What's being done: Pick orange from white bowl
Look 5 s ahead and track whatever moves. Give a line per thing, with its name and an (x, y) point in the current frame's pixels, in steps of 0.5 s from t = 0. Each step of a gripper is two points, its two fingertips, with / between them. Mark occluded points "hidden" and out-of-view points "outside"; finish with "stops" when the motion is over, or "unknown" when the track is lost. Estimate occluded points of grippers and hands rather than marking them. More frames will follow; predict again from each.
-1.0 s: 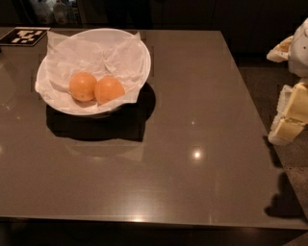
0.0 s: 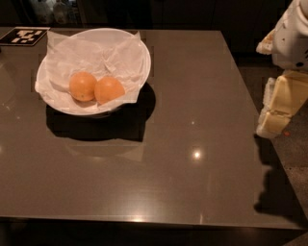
robot gripper: (263, 135)/(258, 50) (254, 128)/(248, 45) (251, 125)/(245, 41) (218, 113)/(212, 31) (204, 106)/(199, 26) (188, 101)/(184, 22) (149, 92)/(144, 16) (138, 85)/(134, 11) (124, 82)/(124, 12) (117, 81)/(121, 17) (111, 84)/(118, 26)

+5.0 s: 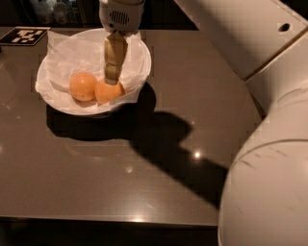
orange: (110, 91) (110, 91) (110, 91) (110, 91) (110, 91) (110, 91) (109, 91) (109, 90) (108, 87) (104, 81) (103, 77)
robot gripper: (111, 84)/(118, 26) (110, 89)/(118, 35) (109, 94)/(118, 43) (108, 98)/(118, 51) (106, 102)/(116, 57) (104, 106)/(114, 65) (105, 106)/(112, 74) (105, 104)/(110, 79) (104, 102)/(110, 75) (103, 95)/(107, 69) (103, 92)/(106, 65)

